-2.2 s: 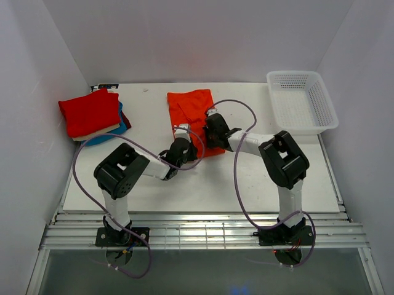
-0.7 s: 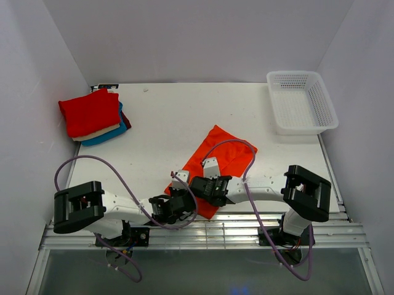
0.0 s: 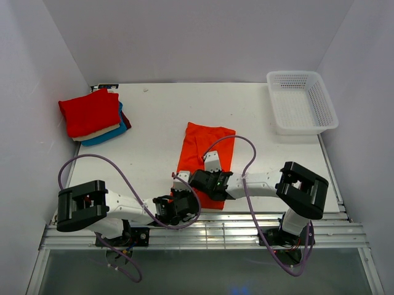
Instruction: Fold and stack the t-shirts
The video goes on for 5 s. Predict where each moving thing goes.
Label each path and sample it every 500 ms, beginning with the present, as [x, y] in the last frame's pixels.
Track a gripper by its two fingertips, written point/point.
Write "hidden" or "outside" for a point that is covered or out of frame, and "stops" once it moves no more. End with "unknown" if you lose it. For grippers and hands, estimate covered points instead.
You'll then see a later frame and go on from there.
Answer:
robot's left gripper: [193, 195]/[193, 195] [192, 143]/[207, 143] [177, 86]/[188, 94] [174, 144]/[177, 143] [185, 161]/[185, 161] [186, 166]/[186, 166] [190, 165]/[190, 165] [187, 167]/[187, 167] [183, 165]/[183, 165] [180, 164]/[180, 164] [183, 158]/[183, 158]
robot's right gripper: [216, 181]/[216, 181] [209, 134]/[224, 130] [192, 95]/[208, 77] [215, 157]/[230, 152] [217, 178]/[217, 178] [216, 179]/[216, 179] [215, 174]/[215, 174] [219, 173]/[219, 173] [220, 171]/[220, 171] [222, 170]/[222, 170] [227, 161]/[227, 161]

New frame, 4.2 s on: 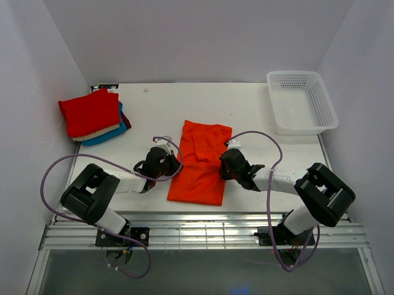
orange t-shirt: [201, 163] [203, 162] [206, 161] [208, 160] [208, 160] [208, 160] [209, 164] [211, 161] [210, 151] [210, 143] [212, 134]
robot's left gripper: [182, 166]/[182, 166] [182, 158]/[182, 158] [183, 148]/[183, 148] [170, 184]/[184, 181] [174, 191]/[187, 189] [179, 195]/[188, 193] [183, 197]/[183, 197] [183, 191]/[183, 191] [184, 168]/[184, 168] [184, 147]/[184, 147] [189, 132]/[189, 132]
robot's right gripper: [220, 171]/[220, 171] [226, 167]/[226, 167] [225, 153]/[232, 152] [224, 191]/[239, 188] [226, 194]/[237, 193] [226, 193]/[231, 193] [229, 196]/[229, 196] [228, 189]/[228, 189] [228, 163]/[228, 163] [230, 148]/[230, 148] [230, 136]/[230, 136]

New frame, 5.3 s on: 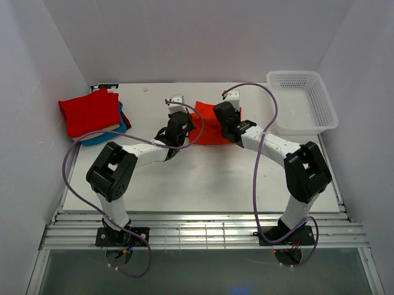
orange t-shirt: [214, 124] [216, 118] [217, 115] [218, 116] [219, 123] [214, 128] [212, 131] [213, 134] [208, 134] [180, 124] [145, 105]
robot's left gripper: [190, 116]/[190, 116] [193, 87]/[209, 86] [185, 97]/[202, 96] [182, 107]/[195, 105] [186, 125]/[196, 120] [189, 130]/[198, 125] [197, 131]/[209, 128] [201, 131]/[203, 131] [194, 131]/[194, 131] [167, 116]/[167, 116] [137, 92]/[137, 92]
robot's right gripper: [232, 122]/[232, 122] [228, 98]/[246, 98] [229, 105]/[230, 105] [219, 116]/[219, 116] [221, 126]/[221, 126] [215, 131]/[215, 131] [212, 135]/[212, 135] [210, 136]/[210, 136] [215, 139]/[224, 137] [228, 144]/[241, 142] [226, 147]/[238, 145]

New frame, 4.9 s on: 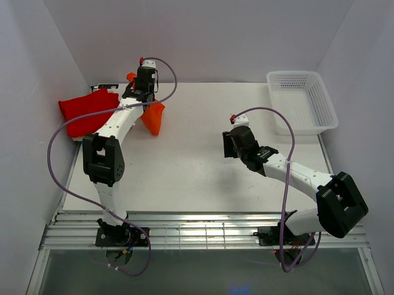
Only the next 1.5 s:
orange t-shirt: [148, 107] [119, 95] [101, 101] [95, 107]
robot's left gripper: [141, 95]/[141, 95] [109, 78]/[109, 78] [83, 94]/[83, 94] [66, 111]/[72, 109]

